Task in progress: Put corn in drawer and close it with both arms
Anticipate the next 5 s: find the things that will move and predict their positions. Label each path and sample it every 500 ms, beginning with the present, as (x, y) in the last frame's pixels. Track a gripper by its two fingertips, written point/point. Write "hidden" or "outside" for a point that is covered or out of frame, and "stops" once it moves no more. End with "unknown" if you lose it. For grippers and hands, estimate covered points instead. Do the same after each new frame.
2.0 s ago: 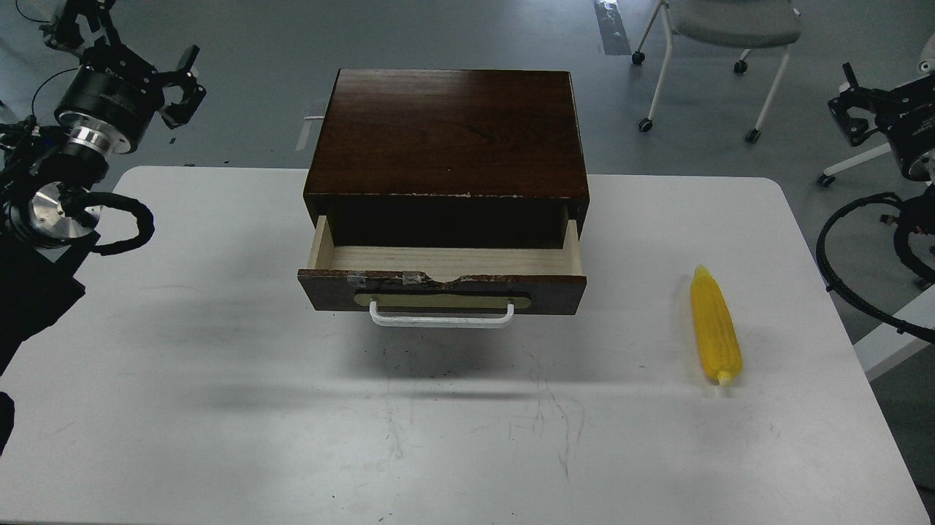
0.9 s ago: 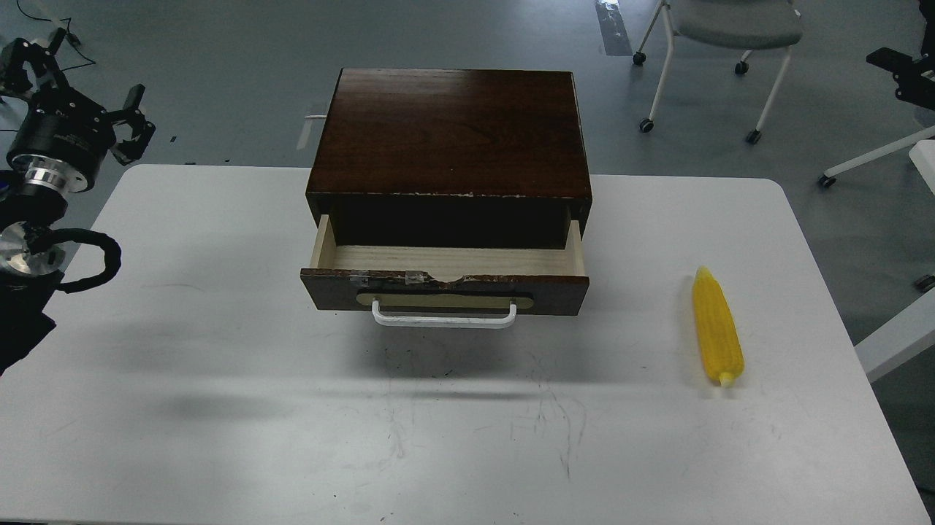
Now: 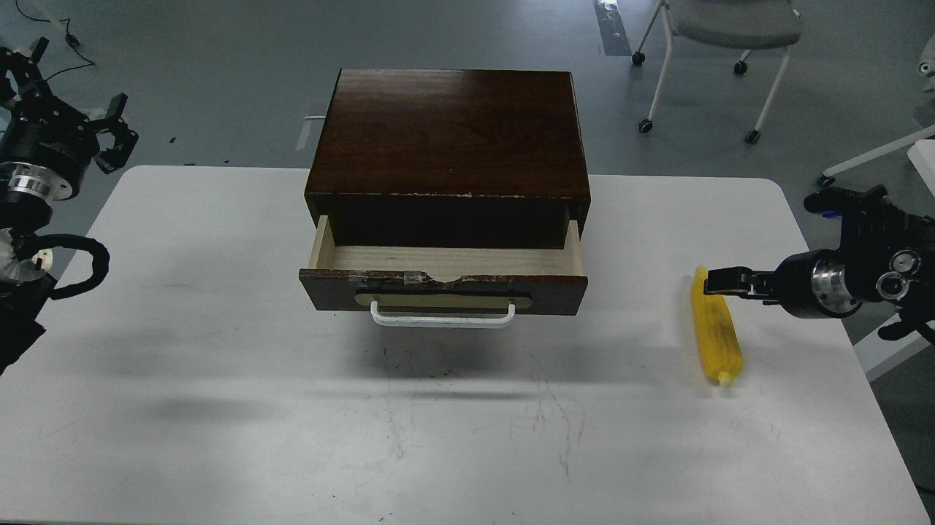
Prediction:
yellow corn cob: (716, 325) (712, 327) (729, 269) (571, 121) (462, 113) (448, 197) (443, 238) (449, 235) (451, 231) (456, 246) (453, 238)
robot's left gripper: (31, 42)/(106, 91) (31, 68)/(104, 114) outside/(72, 123) outside/(65, 121) outside/(31, 115) outside/(16, 111) outside/(14, 111) outside/(1, 93) outside outside (471, 227)/(471, 227)
robot's right gripper: (707, 287)/(757, 297) (695, 326)/(708, 328) (728, 239)/(728, 239) (601, 43)/(601, 43) (471, 164)/(471, 164) (460, 229)/(461, 221) (459, 276)/(463, 214) (415, 236)/(432, 159) outside outside outside

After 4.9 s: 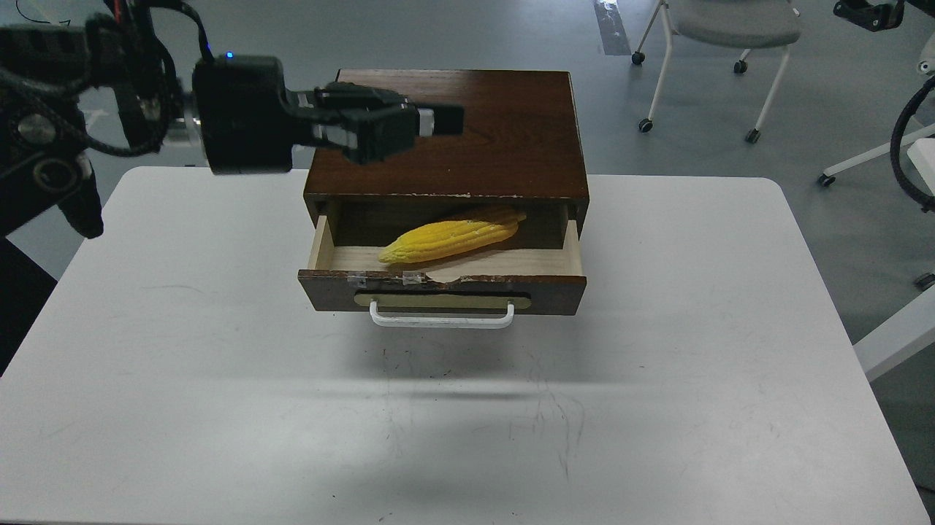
wooden drawer with white handle: (444, 264) (444, 264) (444, 264) (444, 260) (444, 247) (447, 228) (447, 224) (447, 220) stops
robot's left gripper: (473, 188)/(473, 188) (446, 326)/(446, 326) (414, 344)/(414, 344) (404, 322)/(404, 322) (394, 298)/(394, 298) (388, 272)/(388, 272) (394, 261)/(394, 261) (400, 258)/(400, 258) (396, 244)/(396, 244) (427, 261)/(397, 215) (367, 8)/(364, 63)
robot's right gripper: outside outside/(832, 63) outside/(837, 60) outside/(838, 59) outside/(838, 61) outside/(845, 61) outside/(849, 59) outside/(849, 63) outside/(852, 56) outside/(872, 53) outside/(909, 42)

